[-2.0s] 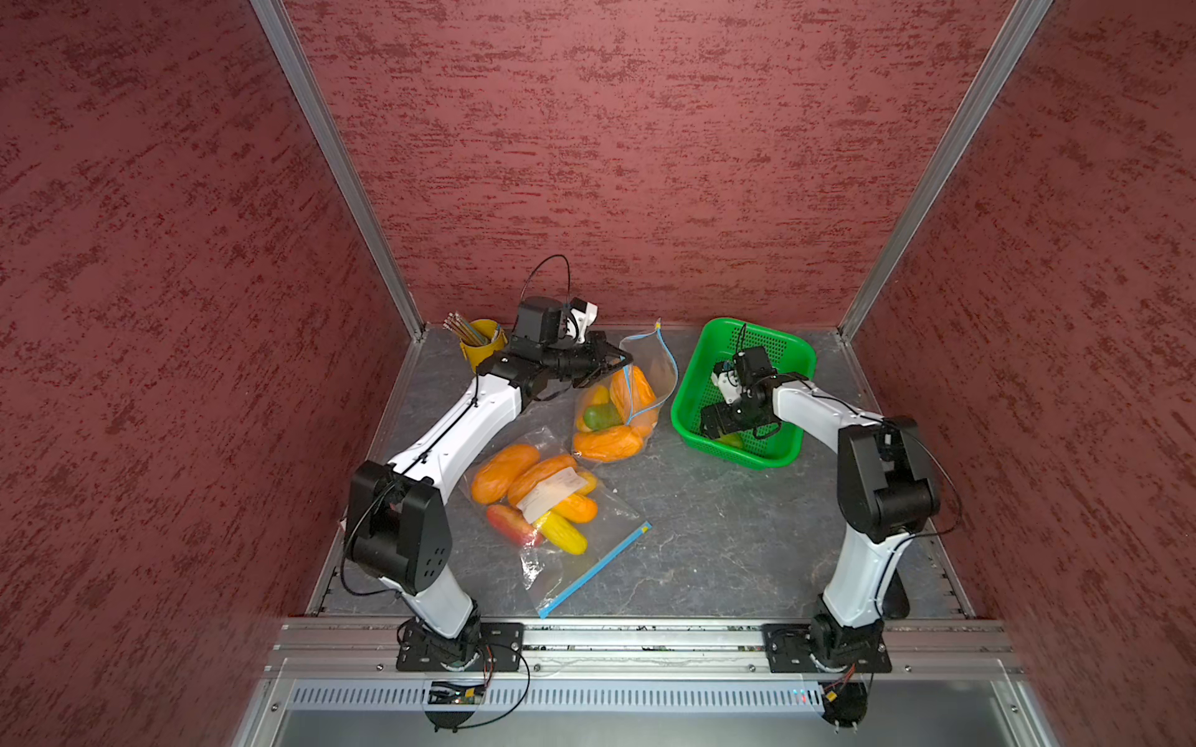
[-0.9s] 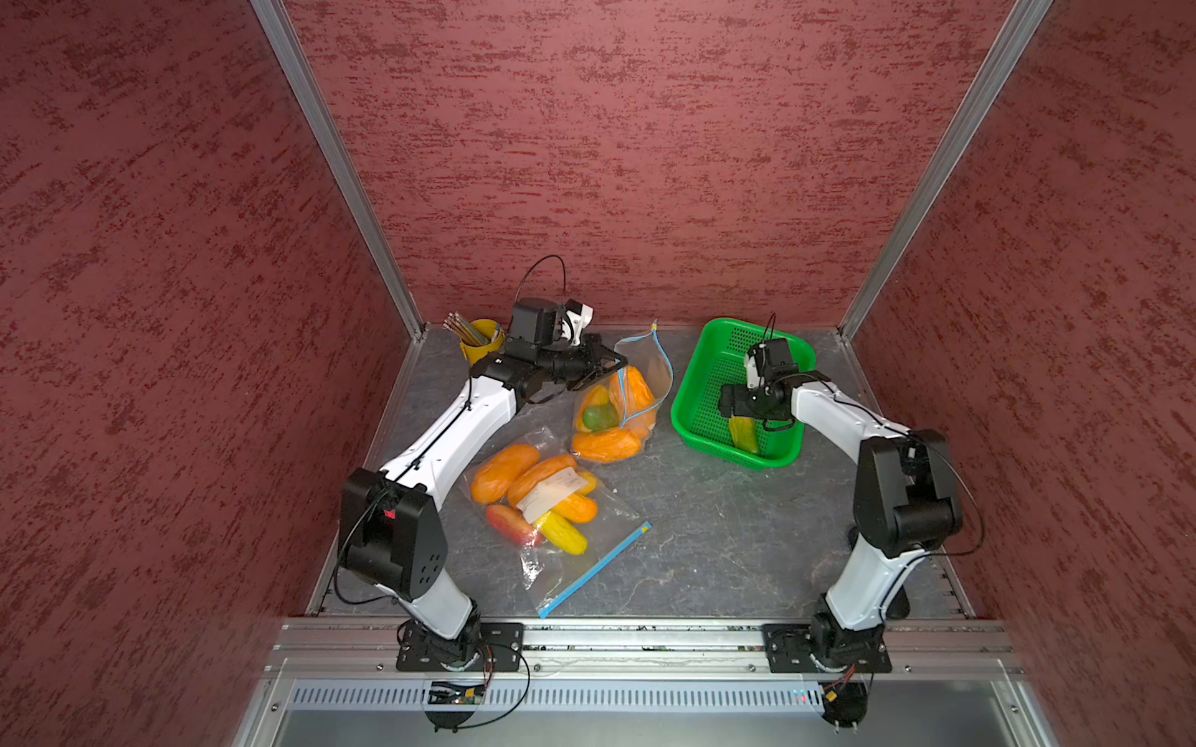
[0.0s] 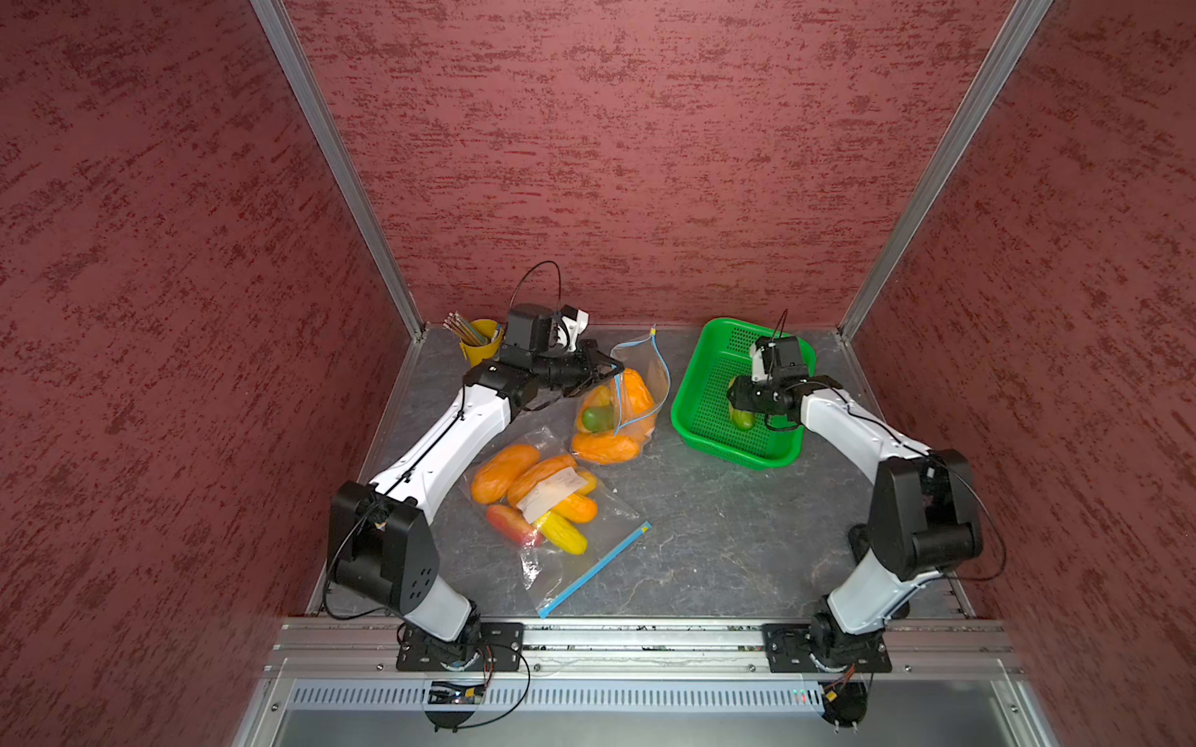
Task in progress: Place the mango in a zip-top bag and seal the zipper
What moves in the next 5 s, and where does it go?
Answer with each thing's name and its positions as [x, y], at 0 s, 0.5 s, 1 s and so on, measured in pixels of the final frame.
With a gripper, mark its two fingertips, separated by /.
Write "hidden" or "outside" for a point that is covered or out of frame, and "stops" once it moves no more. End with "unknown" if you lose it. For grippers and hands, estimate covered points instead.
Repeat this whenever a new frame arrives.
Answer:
yellow-green mango: [740, 407] [708, 344] [641, 351] [619, 349] [604, 393] [596, 415] [597, 423] [594, 426] [592, 420] [611, 426] [622, 427]
clear zip-top bag with orange and green fruit: [620, 402] [620, 405] [617, 405] [609, 407] [606, 394] [600, 386] [593, 391] [589, 396] [591, 387] [601, 391] [609, 392]
robot's left gripper: [623, 368]/[623, 368] [612, 368]/[612, 368] [607, 366]/[607, 366] [602, 360]/[602, 360] [604, 346]/[604, 346] [598, 338]/[598, 338] [592, 347]/[592, 347] [581, 342]/[590, 331] [527, 327]/[541, 309] [509, 328]/[525, 318] [518, 323]/[536, 328]
robot's right gripper: [729, 395]/[746, 397] [697, 333]/[712, 335] [629, 342]/[642, 340] [608, 339]/[622, 338] [615, 339]/[646, 339] [605, 383]/[633, 380] [597, 383]/[607, 382] [603, 382]/[605, 381] [610, 348]/[611, 348] [612, 350]/[613, 349] [633, 348]/[634, 347]

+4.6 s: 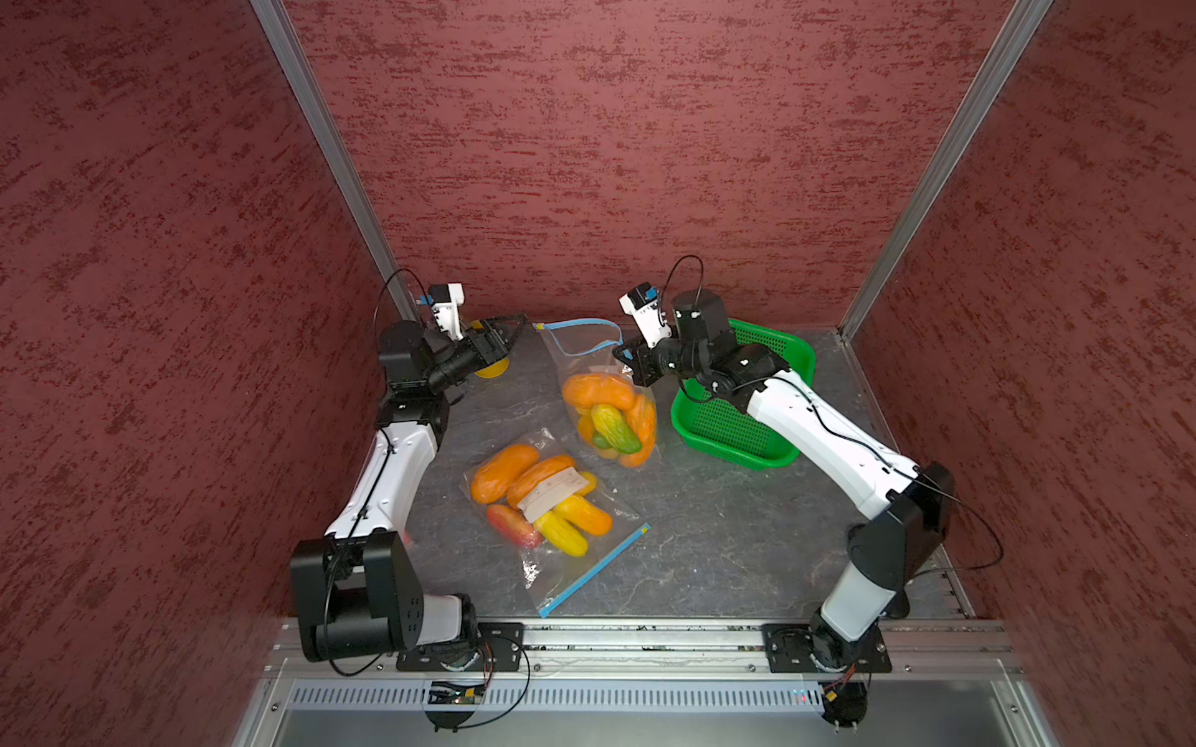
yellow-green mango: [615, 428] [624, 427] [633, 426] [636, 426] [637, 426] [637, 424] [636, 421] [627, 410] [626, 408] [654, 428] [653, 430]
clear zip-top bag with orange and green fruit: [604, 392] [610, 391] [617, 391] [620, 390] [626, 388] [628, 387] [625, 384] [614, 375] [612, 377] [630, 396] [630, 397]
robot's left gripper: [510, 326]/[526, 318] [524, 328]/[542, 334] [541, 334]/[557, 346] [550, 340]/[561, 352] [572, 333]/[581, 344] [585, 334]/[587, 336] [596, 325]/[596, 326] [597, 316]/[597, 316] [613, 328]/[613, 328] [614, 338]/[614, 338] [614, 340]/[614, 340]
robot's right gripper: [616, 352]/[617, 351] [637, 346]/[639, 345] [644, 356]/[645, 355] [650, 358]/[651, 357] [662, 359]/[663, 358] [670, 357]/[671, 356] [669, 357]/[670, 357] [668, 310]/[696, 293] [621, 320]/[635, 296] [609, 334]/[615, 317] [608, 330]/[609, 326]

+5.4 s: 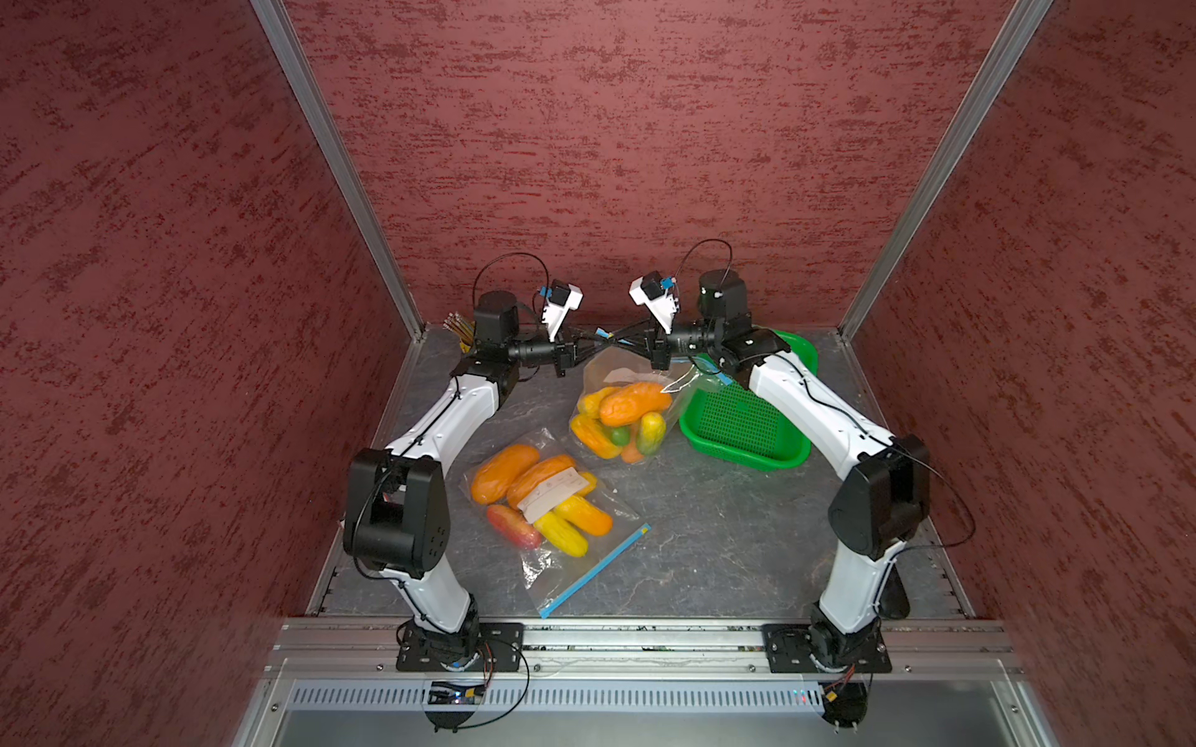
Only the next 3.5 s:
yellow-green mango: [650, 431] [643, 425] [635, 417] [622, 400] [596, 375] stops
clear zip-top bag with orange and green fruit: [630, 398] [628, 387] [624, 377] [615, 366] stops
robot's left gripper: [609, 341]/[609, 341] [594, 334]/[594, 334] [579, 321]/[579, 321] [586, 280]/[605, 280] [502, 330]/[544, 321] [452, 460]/[498, 449] [462, 435]/[503, 430] [474, 411]/[515, 411]
robot's right gripper: [613, 337]/[614, 335] [652, 345]/[654, 343] [704, 355]/[706, 353] [743, 346]/[783, 340] [804, 386]/[853, 405] [796, 439]/[846, 454] [788, 429]/[837, 441] [788, 413]/[837, 424]

